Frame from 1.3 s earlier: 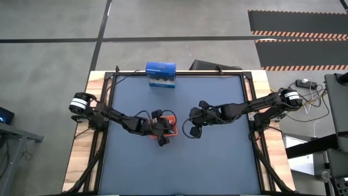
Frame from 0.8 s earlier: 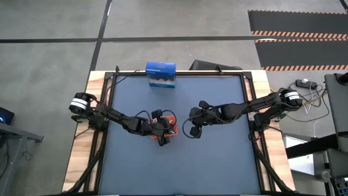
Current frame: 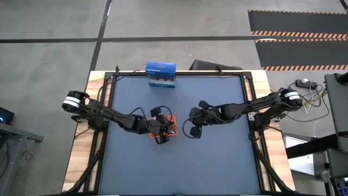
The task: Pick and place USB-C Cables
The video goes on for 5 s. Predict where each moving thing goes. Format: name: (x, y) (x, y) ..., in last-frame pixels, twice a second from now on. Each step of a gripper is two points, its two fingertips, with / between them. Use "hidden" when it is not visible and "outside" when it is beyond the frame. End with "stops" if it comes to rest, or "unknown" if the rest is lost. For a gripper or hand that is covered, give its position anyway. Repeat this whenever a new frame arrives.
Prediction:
robot's left gripper: (174, 123)/(174, 123) (175, 125)/(175, 125) (174, 124)/(174, 124) (170, 127)/(170, 127) (169, 128)/(169, 128) (167, 128)/(167, 128) (164, 127)/(164, 127) (165, 127)/(165, 127) (166, 126)/(166, 126) (159, 129)/(159, 129) (146, 124)/(146, 124)
robot's right gripper: (188, 120)/(188, 120) (188, 120)/(188, 120) (188, 120)/(188, 120) (180, 126)/(180, 126) (176, 127)/(176, 127) (175, 126)/(175, 126) (176, 125)/(176, 125) (176, 125)/(176, 125) (176, 124)/(176, 124) (181, 124)/(181, 124) (191, 116)/(191, 116)

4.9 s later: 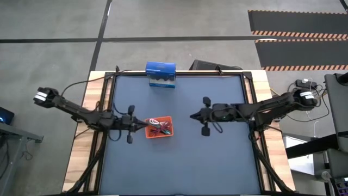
robot's left gripper: (148, 125)/(148, 125) (142, 117)/(142, 117) (141, 114)/(141, 114) (138, 113)/(138, 113) (139, 114)/(139, 114) (140, 115)/(140, 115) (141, 116)/(141, 116) (142, 116)/(142, 116) stops
robot's right gripper: (189, 117)/(189, 117) (199, 112)/(199, 112) (205, 107)/(205, 107) (215, 109)/(215, 109) (222, 109)/(222, 109) (221, 111)/(221, 111) (219, 113)/(219, 113) stops

